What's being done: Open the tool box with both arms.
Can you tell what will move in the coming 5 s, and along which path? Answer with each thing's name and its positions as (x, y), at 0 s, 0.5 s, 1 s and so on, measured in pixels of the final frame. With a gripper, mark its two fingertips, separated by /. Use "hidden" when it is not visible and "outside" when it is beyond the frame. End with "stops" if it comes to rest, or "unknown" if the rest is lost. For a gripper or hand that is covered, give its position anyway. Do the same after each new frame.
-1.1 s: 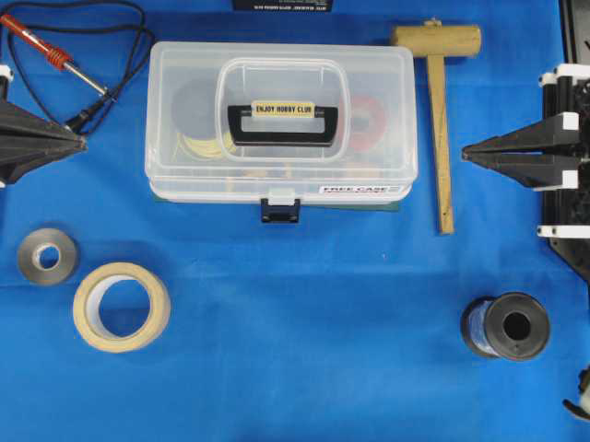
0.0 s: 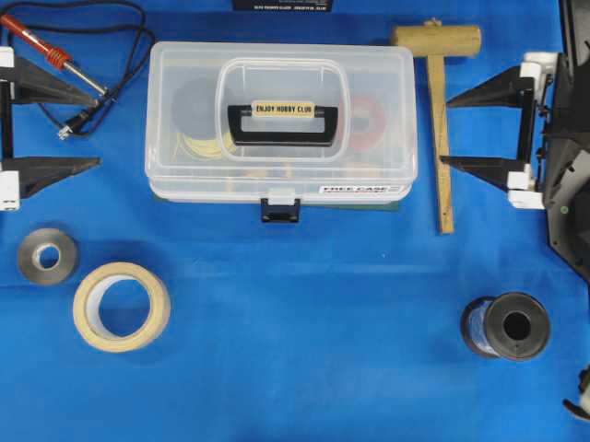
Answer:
clear plastic tool box lid: (281, 116) (281, 116) (281, 116) (281, 116) (281, 113) (280, 103) (279, 99) (279, 74) (282, 47) (285, 19) (286, 11)
robot's left gripper: (86, 96)/(87, 170) (115, 109)/(122, 174) (136, 106)/(144, 170) (139, 105)/(148, 169) (139, 99)/(147, 164) (123, 71)/(135, 138) (119, 54)/(135, 120) (110, 14)/(133, 76) outside/(141, 44) outside/(150, 3) outside
robot's right gripper: (446, 163)/(455, 96) (425, 166)/(438, 109) (413, 161)/(427, 104) (409, 164)/(422, 106) (408, 161)/(420, 103) (416, 151)/(429, 88) (416, 141)/(430, 78) (419, 98)/(440, 37) (426, 48)/outside (423, 1)/outside outside

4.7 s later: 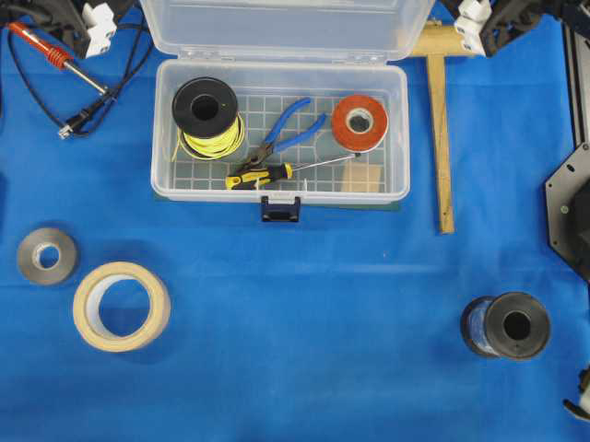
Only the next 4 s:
robot's left gripper: outside outside outside outside (124, 34)/(143, 101) (142, 106)/(144, 179) (87, 105)/(87, 180) (63, 118)/(62, 189) (63, 118)/(62, 189)
robot's right gripper: outside outside outside outside (402, 106)/(421, 43) (398, 184)/(402, 116) (468, 187)/(472, 118) (485, 192)/(490, 127) (485, 192)/(489, 127)

